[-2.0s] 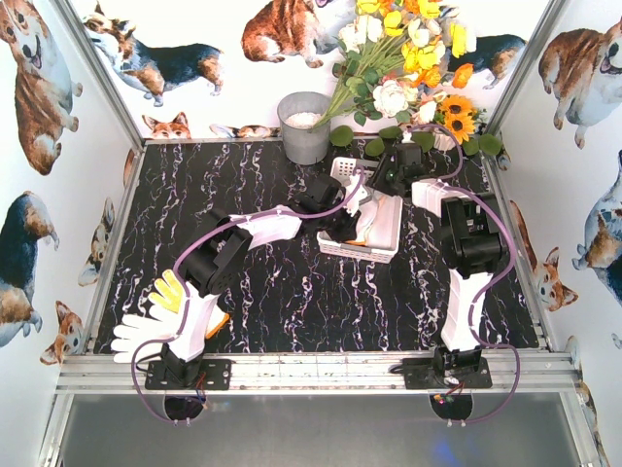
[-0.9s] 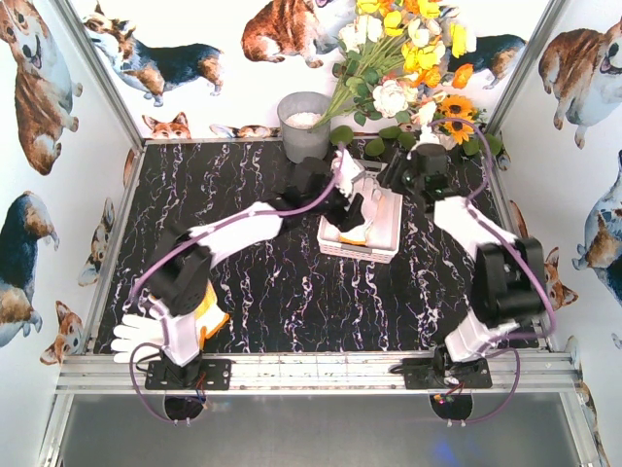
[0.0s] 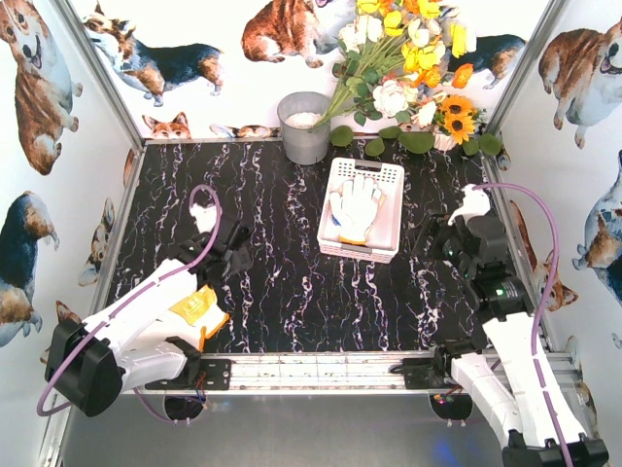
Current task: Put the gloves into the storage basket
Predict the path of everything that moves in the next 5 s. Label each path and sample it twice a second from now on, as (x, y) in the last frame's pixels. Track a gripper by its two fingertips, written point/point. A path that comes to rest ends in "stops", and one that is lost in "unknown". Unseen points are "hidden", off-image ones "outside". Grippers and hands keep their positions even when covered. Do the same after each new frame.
white glove with yellow palm: (187, 304) (187, 304) (190, 303) (214, 295) (290, 296) (337, 304) stops
white glove with yellow palm: (157, 336) (157, 336) (157, 336) (157, 336) (157, 336) (157, 336) (157, 336) (157, 336) (160, 333) (167, 326) (215, 299)
robot's left gripper: (222, 268)/(241, 261) (213, 297)/(226, 291) (214, 301)/(223, 297) (237, 293)/(237, 293) (324, 299)/(324, 299) (325, 299)/(351, 303) (187, 292)/(206, 275) (152, 327)/(159, 308) (160, 324)/(163, 314) (166, 312)/(166, 312) (228, 280)/(228, 280)
robot's right gripper: (408, 231)/(431, 232) (406, 241)/(427, 244) (406, 244)/(427, 247) (406, 244)/(426, 248) (403, 247)/(424, 252) (402, 247)/(422, 252) (402, 246)/(423, 250) (403, 247)/(424, 251) (404, 247)/(425, 251) (403, 247)/(424, 251) (387, 247)/(404, 250)

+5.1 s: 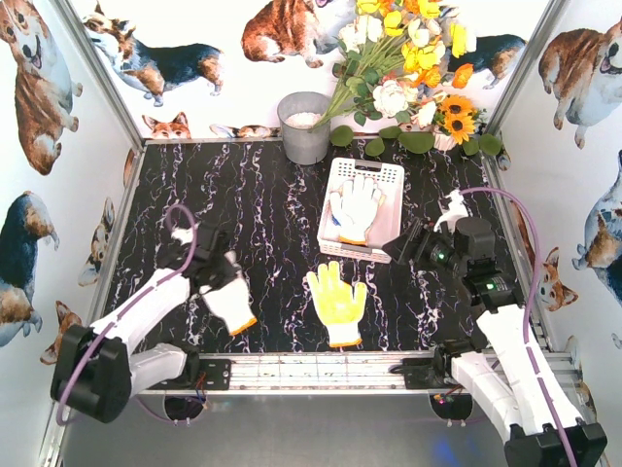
white glove with yellow palm: (224, 294) (307, 275) (325, 277) (330, 286) (326, 296) (294, 288) (277, 286) (270, 288) (266, 289) (270, 293) (280, 306)
robot's left gripper: (237, 276)/(237, 276) (311, 261)/(311, 261) (332, 262)/(332, 262) (336, 268)/(336, 268) (323, 284)/(323, 284) (278, 271)/(278, 271) (248, 285)/(255, 283) (234, 268)/(248, 264) (277, 288)/(286, 286) (286, 284)/(295, 283) (302, 303)/(309, 305)
robot's right gripper: (384, 246)/(401, 249) (362, 252)/(377, 254) (353, 244)/(365, 249) (349, 249)/(349, 249) (339, 269)/(339, 269) (297, 262)/(298, 262) (276, 256)/(290, 254) (308, 267)/(323, 264) (337, 280)/(354, 281) (355, 285)/(372, 289) (360, 296)/(376, 301)

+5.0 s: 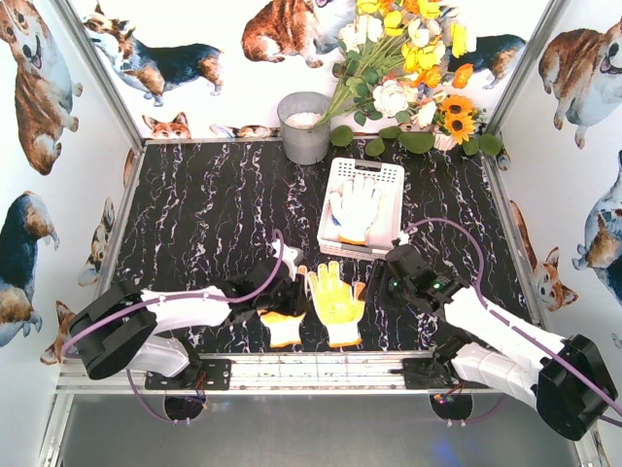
white glove with yellow palm: (336, 304) (336, 304) (337, 304) (339, 299) (337, 293) (337, 285) (346, 279) (339, 287) (322, 296) stops
robot's left gripper: (304, 305)/(310, 307) (304, 309)/(314, 312) (308, 293)/(329, 300) (337, 297)/(360, 303) (331, 297)/(350, 301) (334, 294)/(345, 295) (354, 293)/(354, 293) (324, 307)/(324, 307) (303, 313)/(309, 312) (304, 316)/(309, 315) (305, 318)/(307, 317)
robot's right gripper: (360, 297)/(376, 302) (356, 311)/(366, 315) (355, 312)/(356, 312) (343, 293)/(343, 293) (339, 285)/(339, 285) (336, 280)/(337, 280) (354, 276)/(354, 276) (320, 288)/(323, 288) (307, 281)/(321, 283) (341, 293)/(354, 298) (338, 295)/(349, 299)

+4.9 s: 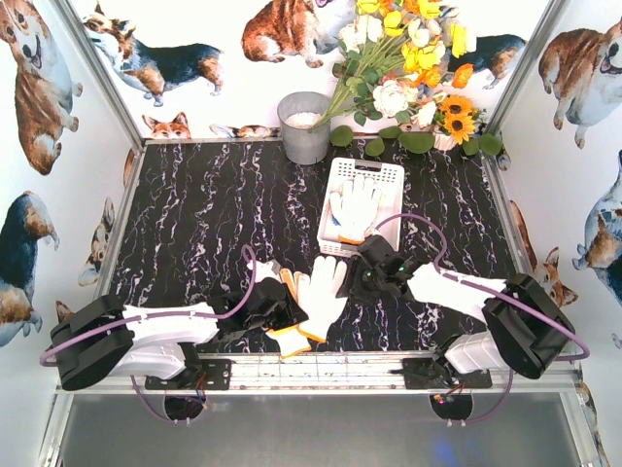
white glove with yellow palm: (321, 297) (320, 297) (317, 296) (304, 290) (283, 281) (271, 281) (269, 291) (272, 295) (276, 300) (279, 304) (283, 305)
robot's left gripper: (305, 318)/(307, 317) (307, 318)/(308, 317) (307, 316)/(307, 316) (300, 304)/(300, 304) (280, 297)/(280, 297) (272, 303)/(272, 303) (272, 313)/(272, 313) (274, 318)/(274, 318) (278, 326)/(278, 326) (283, 330)/(283, 330) (281, 336)/(281, 336)
robot's right gripper: (338, 295)/(350, 299) (341, 294)/(342, 295) (338, 291)/(338, 291) (323, 282)/(323, 282) (299, 266)/(299, 266) (284, 265)/(284, 265) (279, 271)/(279, 271) (283, 275)/(283, 275) (285, 282)/(285, 282) (286, 286)/(286, 286) (300, 290)/(300, 290)

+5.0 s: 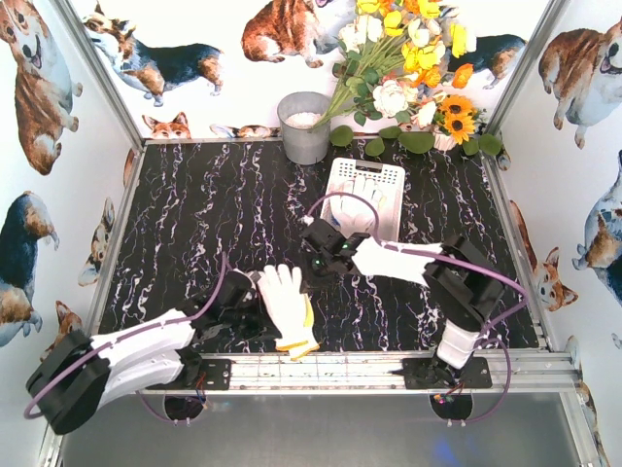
white glove with yellow palm: (284, 305) (313, 295) (314, 297) (315, 301) (314, 304) (312, 302) (311, 298) (309, 294) (308, 291) stops
white glove with yellow palm: (289, 314) (313, 307) (314, 309) (315, 310) (314, 308) (312, 304) (311, 300) (310, 296) (309, 292) stops
robot's left gripper: (282, 335)/(282, 335) (298, 319)/(298, 319) (301, 321)/(301, 321) (304, 328)/(304, 328) (302, 332)/(302, 332) (302, 331)/(302, 331) (301, 325)/(301, 325) (299, 320)/(299, 320) (297, 316)/(297, 316) (296, 313)/(296, 313) (292, 309)/(292, 309)
robot's right gripper: (303, 290)/(303, 290) (337, 289)/(337, 289) (336, 283)/(336, 283) (339, 291)/(339, 291) (334, 292)/(334, 292) (333, 291)/(333, 291) (332, 289)/(332, 289) (329, 280)/(329, 280) stops

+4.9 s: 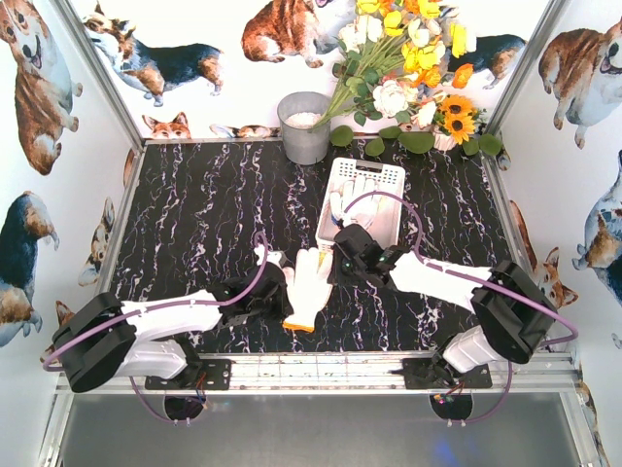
white glove with yellow palm: (308, 288) (306, 287) (307, 287) (309, 295) (315, 323) (314, 325) (314, 326) (313, 326) stops
white glove with yellow palm: (309, 288) (307, 287) (307, 287) (310, 295) (316, 323) (315, 325) (315, 326) (313, 326) (312, 325) stops
robot's left gripper: (293, 310)/(293, 310) (280, 308)/(289, 308) (294, 296)/(299, 296) (311, 310)/(313, 311) (309, 345)/(313, 347) (308, 331)/(313, 333) (306, 333)/(311, 335) (306, 333)/(311, 335) (306, 333)/(311, 335) (303, 325)/(321, 332) (273, 320)/(296, 321)
robot's right gripper: (330, 280)/(330, 280) (327, 279)/(333, 279) (330, 269)/(338, 269) (333, 275)/(340, 276) (339, 288)/(346, 288) (338, 295)/(346, 294) (336, 293)/(338, 293) (335, 288)/(335, 288) (332, 287)/(332, 287) (325, 281)/(335, 280) (332, 301)/(343, 302)

